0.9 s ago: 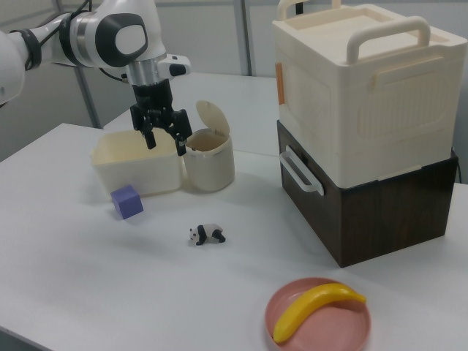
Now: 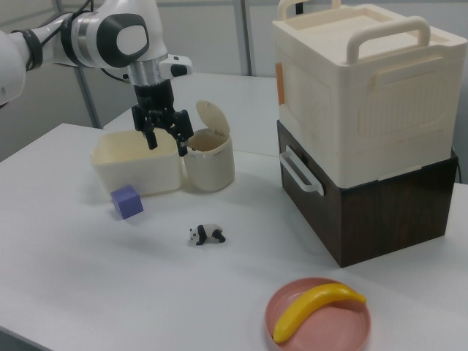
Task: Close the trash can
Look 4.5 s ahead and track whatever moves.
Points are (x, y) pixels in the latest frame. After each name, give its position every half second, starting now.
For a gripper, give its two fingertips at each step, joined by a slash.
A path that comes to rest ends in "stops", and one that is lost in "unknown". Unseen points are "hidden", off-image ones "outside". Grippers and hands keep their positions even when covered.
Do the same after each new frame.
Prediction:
gripper: (183, 154)/(155, 148) (185, 152)/(157, 147) (193, 152)/(167, 145) (200, 125)/(190, 122) (205, 85)/(204, 85) (215, 97)/(214, 97) (215, 119)/(215, 119) (206, 143)/(206, 142) (207, 140)/(205, 140) (192, 140)/(169, 133)

